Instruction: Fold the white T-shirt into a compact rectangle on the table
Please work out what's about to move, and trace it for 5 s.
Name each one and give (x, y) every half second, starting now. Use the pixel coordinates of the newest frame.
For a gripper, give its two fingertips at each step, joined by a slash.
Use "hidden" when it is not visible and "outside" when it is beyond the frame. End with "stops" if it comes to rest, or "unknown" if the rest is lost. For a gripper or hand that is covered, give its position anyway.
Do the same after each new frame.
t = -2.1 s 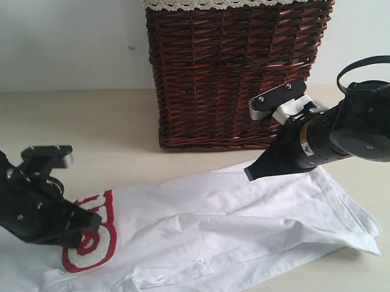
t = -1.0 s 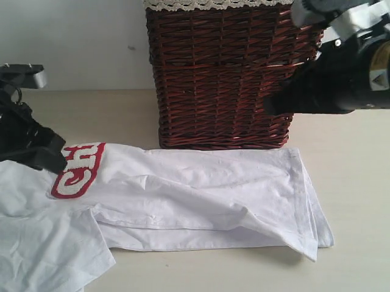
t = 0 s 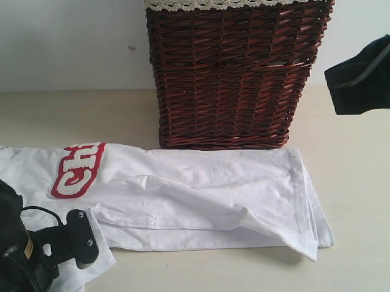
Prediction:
white T-shirt with red lettering: (149, 206) (156, 215) (165, 210) (165, 210) (165, 210) (165, 210) (165, 210) (165, 210) (165, 210) (168, 211) (173, 212)
robot's left gripper: outside outside (96, 173)/(88, 193) (94, 178)/(95, 191) (89, 214)/(89, 214) (115, 173)/(115, 174) (12, 164)/(31, 169) outside outside/(10, 207) (32, 207)/(58, 187) (35, 209)/(40, 206)
robot's right gripper: (326, 82)/(336, 77) (326, 81)/(336, 77) (322, 82)/(332, 78) (314, 85)/(324, 81) (314, 88)/(324, 83) (314, 88)/(324, 83) (314, 88)/(324, 83) (314, 88)/(324, 83) (311, 90)/(321, 85) (314, 86)/(324, 81) (359, 48)/(370, 43)

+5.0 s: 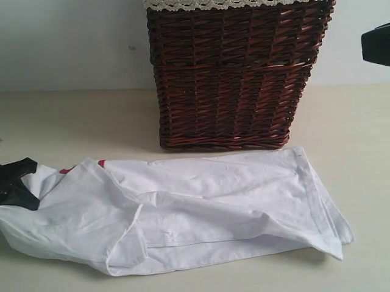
white T-shirt with red lettering: (173, 212) (169, 209) (165, 205) (166, 204) (188, 212) (193, 214) stops
robot's left gripper: (35, 209)/(40, 206) outside (11, 133)/(19, 132) (182, 149)/(190, 149) (216, 164)/(254, 172) (210, 213)/(211, 213) (215, 274)/(215, 274) (250, 207)/(251, 207) (282, 267)/(283, 268) (281, 189)/(281, 190) outside
robot's right gripper: (359, 48)/(370, 43) (363, 45)/(374, 40) (360, 47)/(371, 42) (359, 55)/(370, 50) (360, 62)/(370, 56) (361, 62)/(372, 57) (362, 63)/(373, 57) (362, 63)/(373, 57) (362, 62)/(373, 57) outside outside

